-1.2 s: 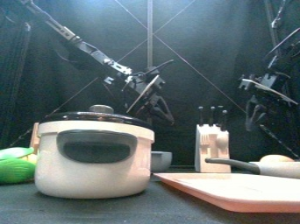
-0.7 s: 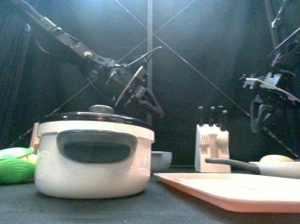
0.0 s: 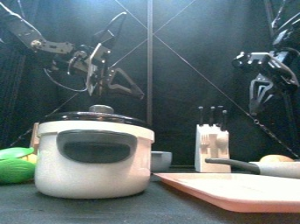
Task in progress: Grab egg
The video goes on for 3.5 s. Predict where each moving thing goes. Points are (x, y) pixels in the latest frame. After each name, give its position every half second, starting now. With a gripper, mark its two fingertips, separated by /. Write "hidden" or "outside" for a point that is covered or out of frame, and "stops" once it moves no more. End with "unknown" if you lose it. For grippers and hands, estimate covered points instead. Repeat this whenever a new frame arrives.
robot's left gripper: (141, 89)/(141, 89) (132, 84)/(132, 84) (132, 75)/(132, 74) (134, 73)/(134, 72) (136, 76)/(136, 76) (136, 78)/(136, 77) (136, 81)/(136, 80) (136, 81)/(136, 80)
robot's right gripper: (251, 108)/(252, 109) (254, 88)/(255, 90) (247, 90)/(247, 92) (263, 101)/(263, 102) (278, 127)/(276, 132) (277, 144)/(276, 146) (275, 157)/(275, 156) (275, 166)/(275, 164)

